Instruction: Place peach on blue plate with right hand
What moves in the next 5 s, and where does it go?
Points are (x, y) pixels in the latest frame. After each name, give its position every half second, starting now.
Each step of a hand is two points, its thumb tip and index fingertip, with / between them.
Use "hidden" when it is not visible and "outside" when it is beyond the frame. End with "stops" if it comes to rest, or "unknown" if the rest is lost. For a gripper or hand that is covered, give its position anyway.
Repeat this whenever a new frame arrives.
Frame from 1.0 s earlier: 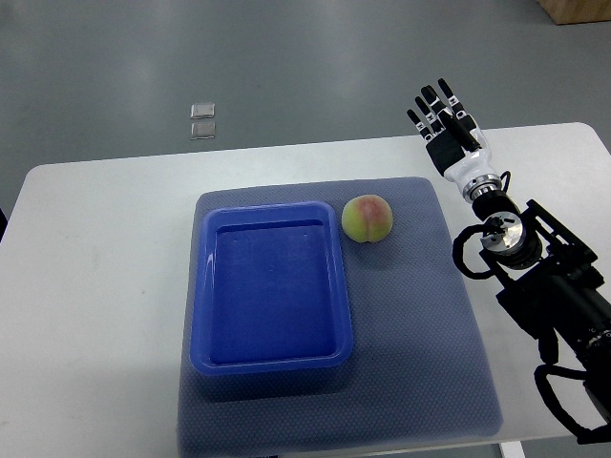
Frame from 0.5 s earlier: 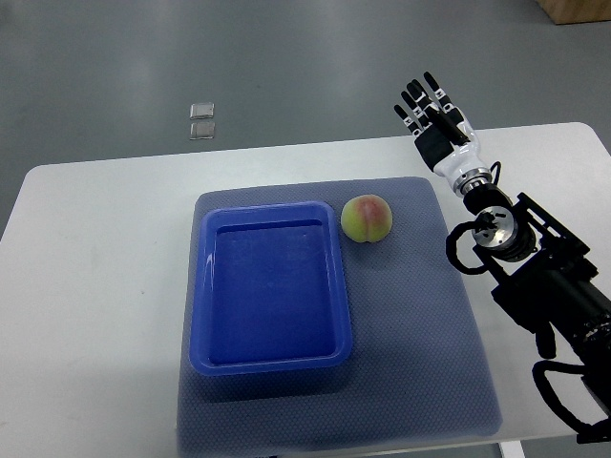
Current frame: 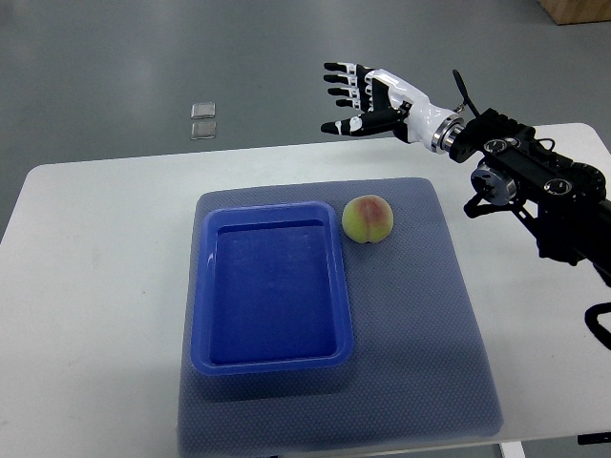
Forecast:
yellow-red peach: (368, 219) (368, 219) (368, 219) (367, 219) (389, 169) (415, 109) (346, 167) (277, 225) (261, 255) (269, 260) (269, 263)
right robot hand: (323, 128)/(326, 66) (374, 211)/(326, 167) (375, 237)/(333, 192) (378, 241)/(344, 202) (402, 197)/(363, 154) (429, 142)/(383, 94) (360, 197)/(318, 150) (292, 252)/(253, 206) (275, 279)/(238, 236) (313, 240)/(278, 198) (369, 157)/(344, 113)

